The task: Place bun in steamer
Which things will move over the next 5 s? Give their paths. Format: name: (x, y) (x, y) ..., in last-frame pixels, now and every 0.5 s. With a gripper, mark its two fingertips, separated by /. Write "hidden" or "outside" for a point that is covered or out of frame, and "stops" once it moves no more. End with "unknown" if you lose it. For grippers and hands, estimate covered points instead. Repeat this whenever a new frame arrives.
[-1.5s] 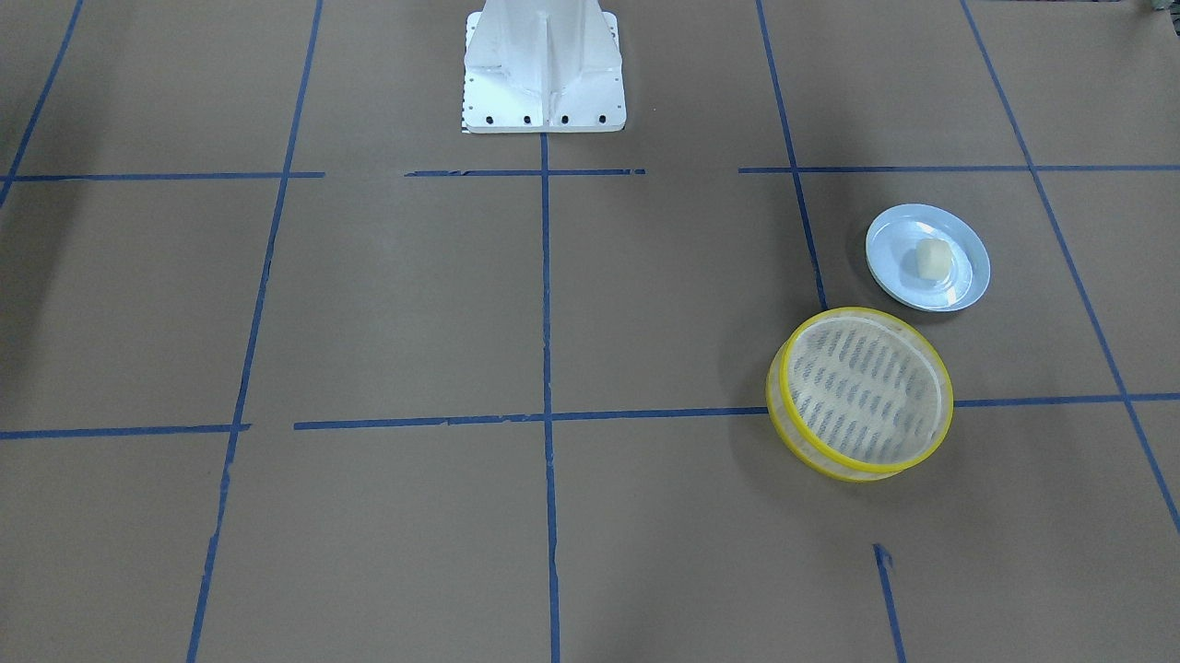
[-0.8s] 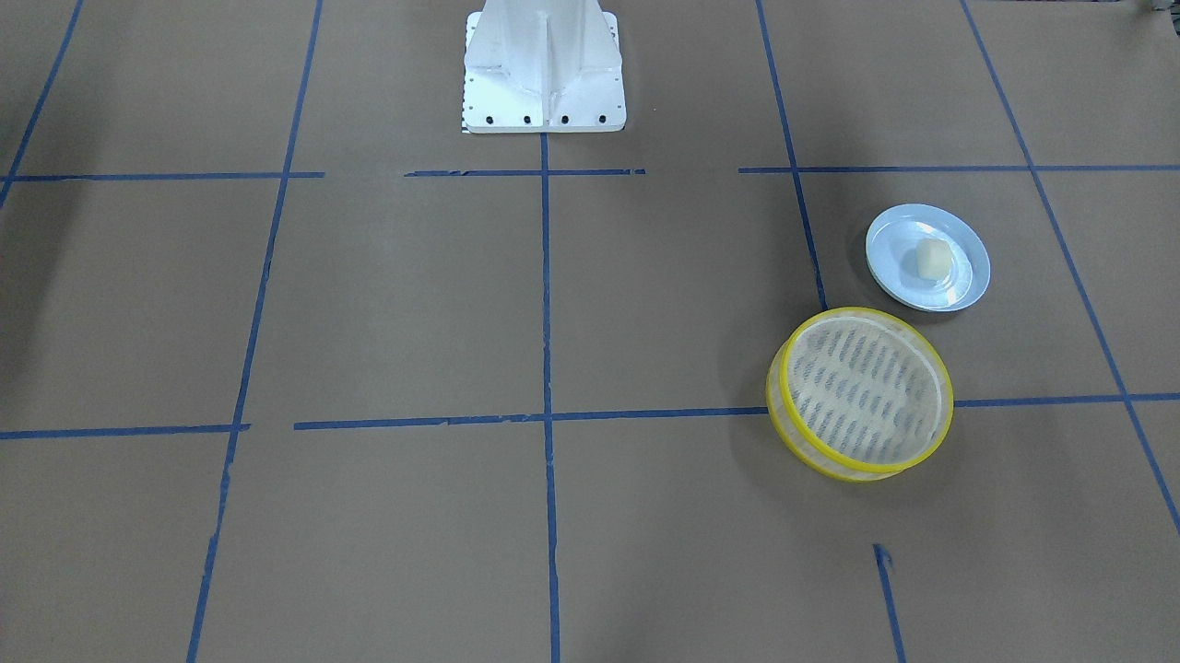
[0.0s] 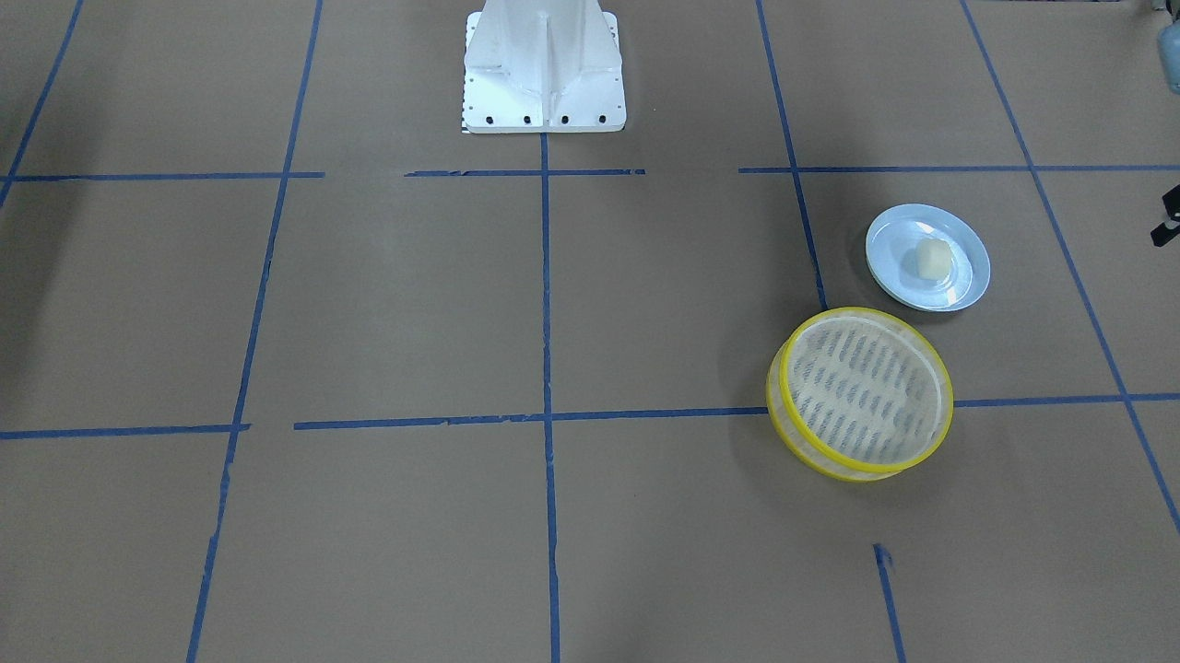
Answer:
white bun: (935, 258) (935, 258) (935, 258) (935, 258) (935, 258) (935, 258) (930, 257) (925, 256) (934, 289) (932, 343) (901, 390)
robot's left gripper: outside/(1155, 241) (1089, 252)/(1027, 232) (1008, 254)/(953, 240) (969, 264)/(919, 257) (959, 268)/(915, 263) (945, 267)/(908, 264) (935, 266)/(907, 263) (919, 261)/(912, 260) (933, 275)/(922, 273) (925, 350)/(914, 348) (889, 400)/(877, 399)

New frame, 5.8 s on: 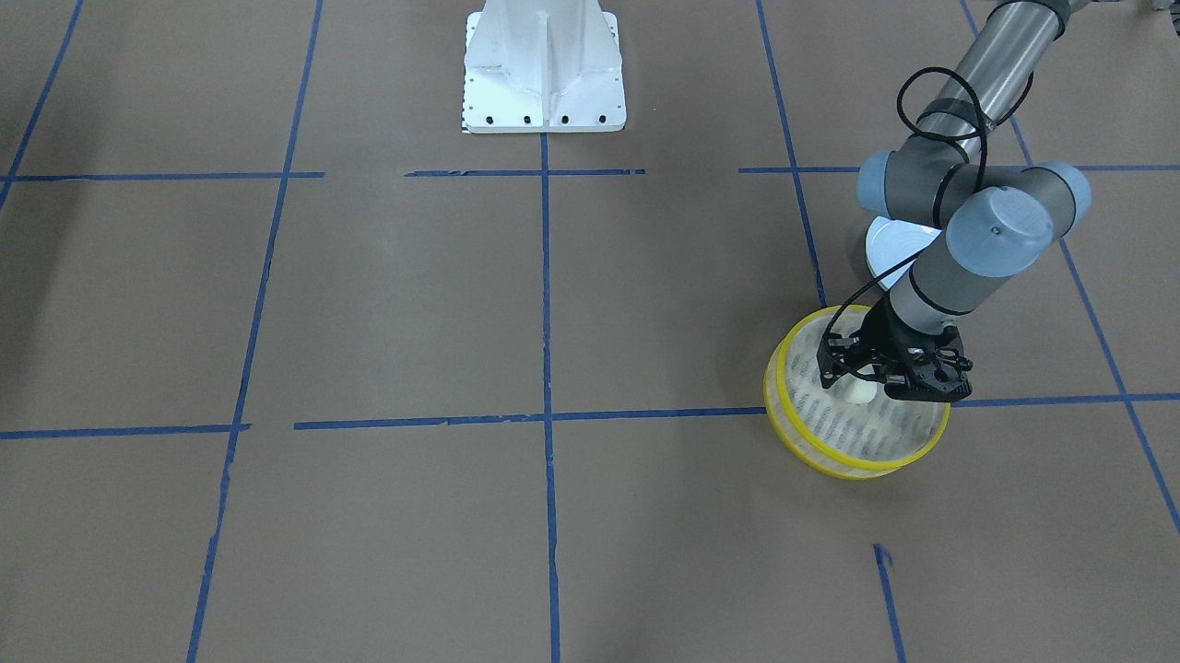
robot's left gripper: (858, 386)/(826, 385) (880, 389)/(818, 385) (915, 397)/(848, 392) (1064, 371)/(990, 355) outside/(1177, 275) outside outside outside stops

